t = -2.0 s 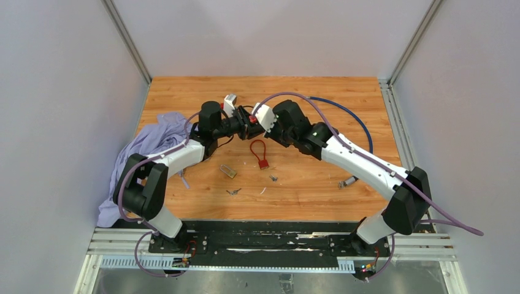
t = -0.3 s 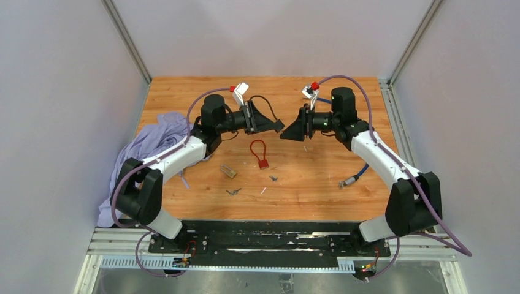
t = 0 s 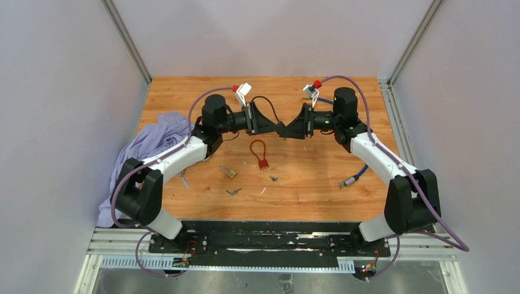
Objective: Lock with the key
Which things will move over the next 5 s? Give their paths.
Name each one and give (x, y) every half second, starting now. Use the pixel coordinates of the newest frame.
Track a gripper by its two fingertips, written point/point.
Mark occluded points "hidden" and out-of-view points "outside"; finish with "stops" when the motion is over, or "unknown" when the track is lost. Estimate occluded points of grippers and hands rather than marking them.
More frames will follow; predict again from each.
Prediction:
black cable padlock: (268, 115) (269, 113) (269, 114) (269, 114) (269, 113) (269, 112) (269, 115) (267, 120) (263, 121) (251, 105) (265, 110)
small silver keys: (285, 137) (286, 136) (285, 138) (284, 138) (285, 137) (288, 135) (287, 138) (286, 143) (281, 145) (282, 156) (290, 160)
robot's left gripper: (278, 128)/(280, 128) (279, 126)/(280, 125) (279, 126)/(280, 126) (279, 126)/(280, 126) (279, 125)/(280, 125) (279, 124)/(280, 125) (280, 127)/(280, 128) (278, 131)/(279, 132) (272, 132)/(273, 133) (261, 111)/(261, 113) (269, 114)/(271, 115)
robot's right gripper: (280, 134)/(281, 132) (283, 133)/(283, 132) (284, 134)/(284, 134) (285, 135)/(285, 134) (283, 133)/(284, 132) (283, 131)/(283, 131) (284, 135)/(284, 134) (283, 141)/(283, 141) (278, 143)/(278, 142) (276, 152)/(276, 152) (286, 149)/(287, 148)

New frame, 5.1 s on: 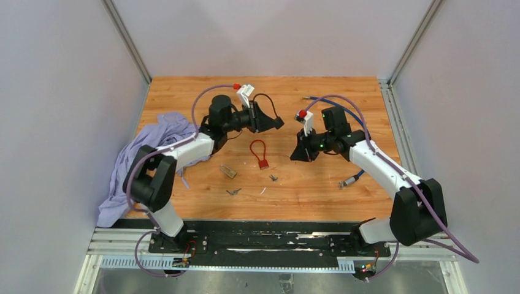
black cable padlock: (269, 111) (282, 133) (285, 143) (285, 144) hidden hidden (284, 144) stops
blue cable lock: (347, 141) (347, 141) (347, 141) (347, 141) (347, 141) (347, 141) (351, 160) (342, 156) (333, 152) (329, 159) (327, 163)
small silver keys: (292, 161) (297, 174) (298, 177) (298, 177) (298, 177) (298, 177) (298, 177) hidden hidden hidden hidden
robot's left gripper: (276, 122)/(278, 122) (288, 146)/(290, 146) (291, 155)/(293, 155) (286, 155)/(295, 153) (270, 146)/(284, 151) (290, 150)/(299, 167) (328, 170)/(332, 189) (325, 194)/(331, 212) (320, 185)/(328, 204) (310, 186)/(311, 198) (296, 194)/(292, 209)
robot's right gripper: (291, 158)/(291, 157) (296, 177)/(297, 176) (315, 153)/(321, 150) (333, 151)/(340, 148) (354, 136)/(364, 132) (364, 128)/(368, 126) (369, 152)/(370, 152) (355, 156)/(356, 156) (353, 146)/(354, 146) (356, 163)/(358, 163) (346, 147)/(354, 146)

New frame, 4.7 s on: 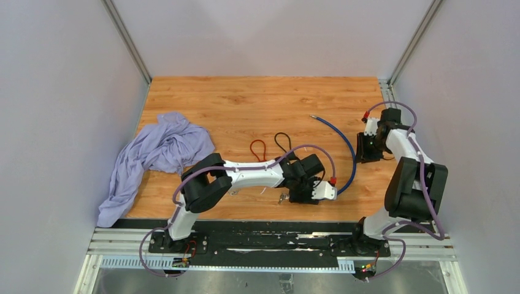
blue cable lock: (327, 162) (327, 163) (327, 162) (349, 173) (360, 175) (365, 175) (364, 178) (355, 181) (346, 180) (341, 179) (335, 176)
robot's left gripper: (303, 192)/(302, 203) (292, 190)/(287, 210) (284, 183)/(282, 204) (287, 189)/(287, 208) (298, 199)/(301, 216) (311, 200)/(316, 214) (321, 183)/(330, 195) (322, 173)/(333, 184) (321, 167)/(329, 178) (324, 170)/(325, 172) (318, 166)/(320, 168)
robot's right gripper: (355, 162)/(361, 162) (337, 136)/(345, 133) (340, 132)/(342, 131) (380, 147)/(381, 146) (397, 146)/(398, 146) (394, 148)/(396, 148) (392, 160)/(394, 160) (377, 166)/(379, 166) (367, 170)/(368, 170) (364, 170)/(365, 170) (360, 170)/(362, 169)

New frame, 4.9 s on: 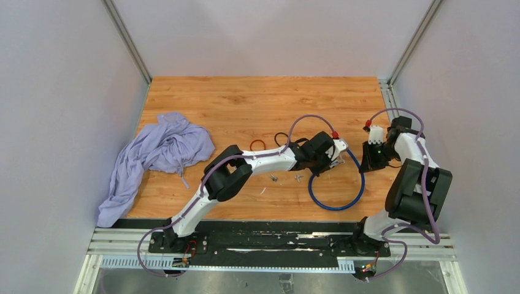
blue cable lock: (336, 178) (323, 165) (316, 170) (314, 170) (314, 170) (314, 169) (311, 169) (310, 169) (309, 170) (307, 171) (307, 166)
robot's left gripper: (321, 168)/(323, 170) (302, 148)/(304, 149) (303, 148)/(305, 149) (303, 148)/(305, 149) (303, 148)/(305, 149) (304, 148)/(306, 150) (305, 148)/(306, 150) (304, 148)/(305, 149) (306, 150)/(308, 152) (306, 150)/(307, 151) (301, 141)/(303, 143)
robot's right gripper: (360, 171)/(362, 171) (353, 164)/(354, 164) (339, 170)/(341, 170) (336, 172)/(337, 172) (335, 172)/(336, 172) (334, 170)/(336, 169) (333, 167)/(334, 167) (330, 167)/(331, 167) (325, 162)/(329, 163) (324, 159)/(324, 159) (321, 149)/(322, 149)

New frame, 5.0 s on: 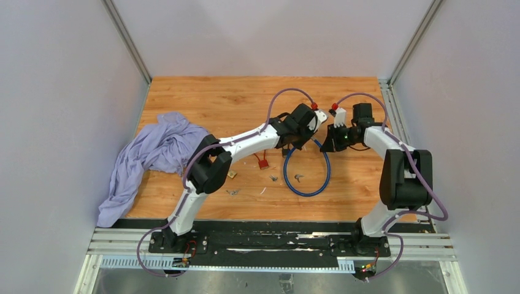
blue cable lock: (307, 166) (310, 163) (311, 160) (311, 159) (311, 158) (311, 158) (310, 158) (304, 156) stops
robot's left gripper: (301, 141)/(304, 143) (297, 144)/(305, 152) (299, 144)/(306, 150) (303, 140)/(309, 146) (305, 129)/(311, 135) (304, 134)/(310, 139) (305, 138)/(308, 140) (300, 136)/(303, 138) (292, 134)/(295, 137) stops
robot's right gripper: (322, 149)/(322, 149) (323, 148)/(324, 148) (324, 144)/(324, 144) (324, 142)/(324, 142) (323, 143)/(324, 143) (323, 143)/(324, 143) (323, 143)/(323, 143) (316, 141)/(317, 140) (309, 140)/(311, 138) (307, 136)/(312, 130) (306, 118)/(311, 115)

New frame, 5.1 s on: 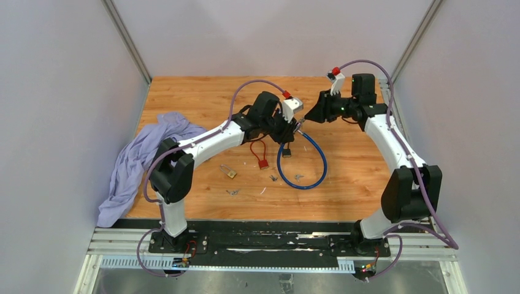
blue cable lock: (302, 156) (301, 156) (303, 156) (322, 159) (326, 159) (324, 154) (320, 150) (321, 151) (323, 153) stops
robot's left gripper: (291, 136)/(294, 139) (289, 135)/(292, 139) (288, 136)/(292, 139) (288, 134)/(291, 137) (286, 133)/(290, 136) (279, 123)/(283, 124) (277, 121)/(281, 121) (278, 121)/(282, 123) (283, 122)/(285, 126) (285, 127)/(286, 131) (284, 129)/(286, 133)
robot's right gripper: (305, 117)/(310, 115) (301, 119)/(304, 118) (300, 121)/(301, 121) (299, 118)/(300, 118) (331, 117)/(341, 119) (368, 162)/(381, 164) (362, 176)/(373, 179) (361, 166)/(371, 170) (326, 113)/(330, 104) (298, 114)/(296, 102) (296, 121)/(293, 112)

